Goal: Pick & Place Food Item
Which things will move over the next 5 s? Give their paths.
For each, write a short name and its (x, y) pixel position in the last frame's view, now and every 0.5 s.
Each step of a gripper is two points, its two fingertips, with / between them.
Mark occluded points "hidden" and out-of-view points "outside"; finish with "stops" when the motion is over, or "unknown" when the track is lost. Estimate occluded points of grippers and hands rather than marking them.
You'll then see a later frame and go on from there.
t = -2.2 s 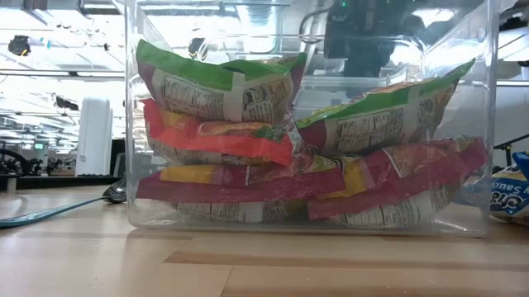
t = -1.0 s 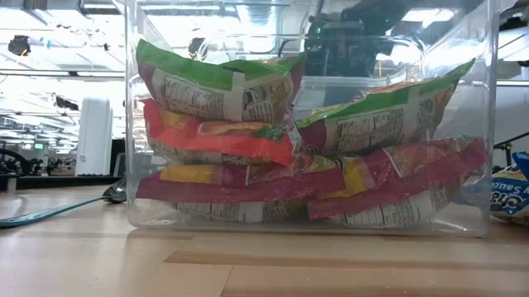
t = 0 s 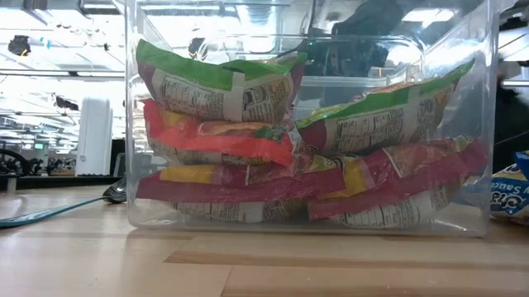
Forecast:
metal spoon with teal handle: (66, 207) (66, 207) (66, 207) (66, 207) (66, 207) (66, 207) (66, 207) (67, 207) (63, 204) (49, 195) hidden
robot's left gripper: outside outside outside outside outside (58, 59)/(71, 29) (69, 168)/(88, 159) (87, 186)/(103, 180) (85, 206)/(101, 202) (45, 200)/(55, 200) (57, 189)/(58, 189)
robot's right gripper: (321, 125)/(322, 129) (319, 118)/(320, 124) (324, 93)/(325, 98) (334, 26)/(334, 34) outside outside stops

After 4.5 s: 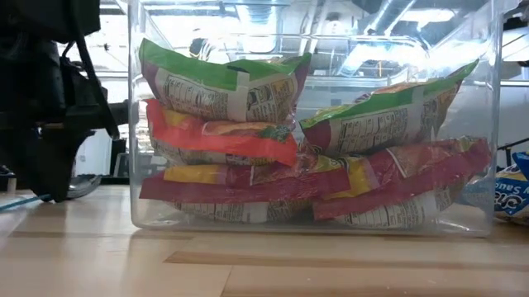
metal spoon with teal handle: (48, 195) hidden hidden hidden hidden (236, 11) (235, 12) (234, 12) (238, 15) (245, 17) hidden
robot's left gripper: (45, 200)/(53, 200) (62, 184)/(63, 184) (151, 66)/(151, 66) outside (233, 8)/(233, 7) (236, 9)/(236, 9) (237, 8)/(237, 8) (238, 5)/(238, 5) (238, 6)/(238, 6) outside outside
robot's right gripper: outside outside outside outside outside outside/(264, 22) outside/(252, 19) outside/(235, 16) (242, 17)/(242, 18) (254, 16)/(254, 16) (303, 31)/(303, 31)

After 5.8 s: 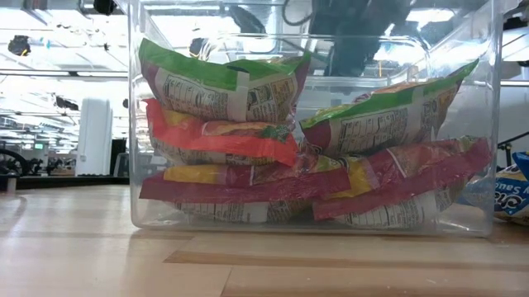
robot's right gripper: (332, 76)/(332, 76) (326, 121)/(326, 121) (331, 144)/(331, 144) (322, 144)/(322, 144) (324, 146)/(324, 146) (326, 148)/(326, 148) (327, 166)/(327, 166) (321, 163)/(321, 165) (315, 123)/(316, 127) (362, 65)/(363, 70) (433, 70)/(434, 73)

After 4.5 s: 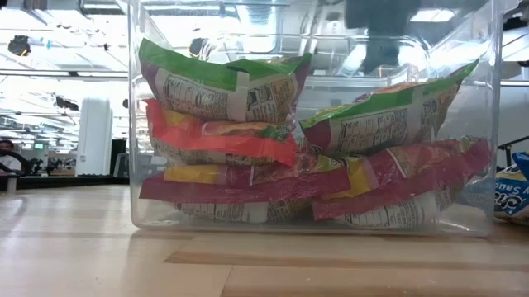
robot's right gripper: (362, 65)/(363, 70) (433, 70)/(434, 73) (477, 128)/(481, 126) (490, 172)/(494, 170) (478, 176)/(481, 174) (466, 174)/(470, 172) (438, 149)/(455, 146) (459, 185)/(477, 177) (470, 191)/(475, 188) (454, 120)/(459, 119) outside

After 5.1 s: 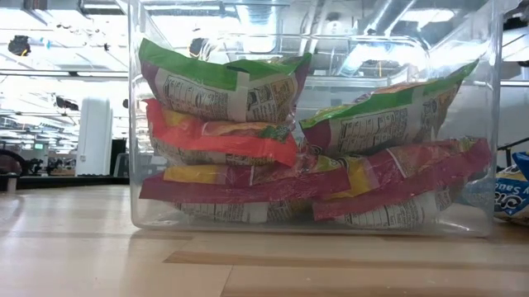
robot's left gripper: outside outside outside outside outside outside outside outside outside (309, 65)/(309, 65) (267, 103)/(267, 103)

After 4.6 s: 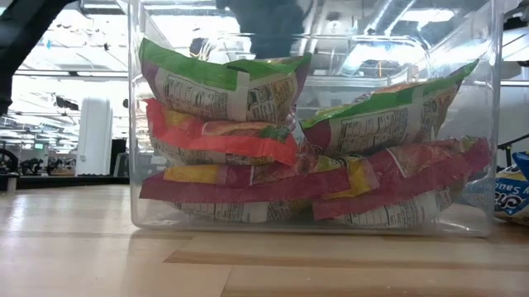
robot's left gripper: (296, 80)/(296, 80) (264, 108)/(264, 108) (256, 125)/(256, 125) (253, 128)/(253, 128) (247, 129)/(247, 129) (232, 146)/(232, 145) (254, 113)/(256, 110) (272, 17)/(274, 8) outside outside outside

